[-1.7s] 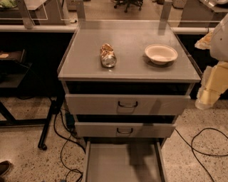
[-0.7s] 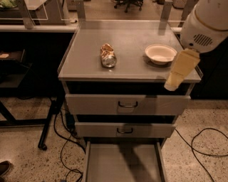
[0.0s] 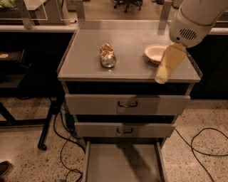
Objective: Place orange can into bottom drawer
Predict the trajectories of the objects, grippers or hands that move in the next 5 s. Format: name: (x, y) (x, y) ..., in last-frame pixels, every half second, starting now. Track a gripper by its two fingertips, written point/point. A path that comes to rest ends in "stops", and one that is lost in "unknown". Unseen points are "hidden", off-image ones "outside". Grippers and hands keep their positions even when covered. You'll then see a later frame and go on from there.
robot gripper: (160, 81)/(175, 36) (146, 78)/(164, 35) (139, 73)/(159, 32) (132, 67)/(153, 31) (116, 60)/(142, 31) (110, 59)/(138, 32) (104, 57)/(134, 32) (100, 56)/(131, 32) (94, 59)/(126, 37) (85, 62)/(117, 43) (82, 63)/(115, 44)

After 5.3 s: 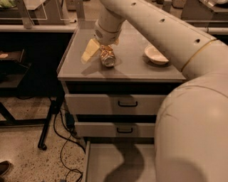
orange can: (108, 56) (108, 56) (108, 56) (108, 56) (108, 56) (107, 56) (104, 58) (104, 57) (105, 57) (108, 56) (115, 58)
robot gripper: (83, 62)/(116, 44) (83, 61)/(116, 42) (82, 61)/(116, 44) (82, 60)/(116, 46) (84, 60)/(118, 47) (88, 61)/(116, 49) (95, 60)/(110, 54) (97, 59)/(107, 53) (98, 59)/(108, 53) (101, 58)/(111, 52) (108, 60)/(117, 53)

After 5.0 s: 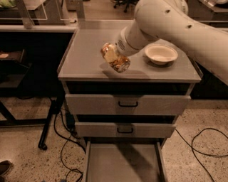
orange can: (115, 58) (116, 60) (119, 76) (120, 92) (116, 107) (112, 121) (112, 123) (112, 138) (113, 152) (111, 155) (110, 159)
robot gripper: (108, 60)/(117, 53) (108, 62)/(117, 55) (110, 78)/(120, 71) (112, 94)/(121, 87) (108, 109)/(117, 103) (104, 122)/(113, 117) (103, 124)/(113, 119) (104, 137)/(115, 133) (105, 150)/(117, 148) (103, 153)/(115, 152) (103, 156)/(114, 157)

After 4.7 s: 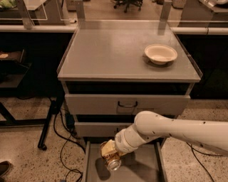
orange can: (110, 156) (110, 161) (110, 166) (115, 162) (119, 160) (121, 160) (124, 163) (123, 164) (121, 169) (118, 172) (116, 172)
robot gripper: (103, 154)/(115, 153) (103, 157)/(114, 160) (103, 161)/(114, 166) (109, 156)/(120, 163) (114, 154)/(124, 162) (117, 154)/(126, 162) (119, 157)/(128, 165) (119, 159)/(127, 167) (117, 163)/(125, 171) (115, 166)/(123, 175) (115, 166)/(122, 175)

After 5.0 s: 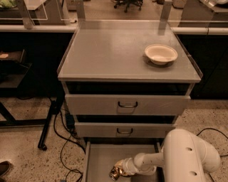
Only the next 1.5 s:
robot gripper: (115, 166)/(122, 175) (115, 166)/(122, 175) (115, 166)/(122, 175) (112, 159)/(127, 179)

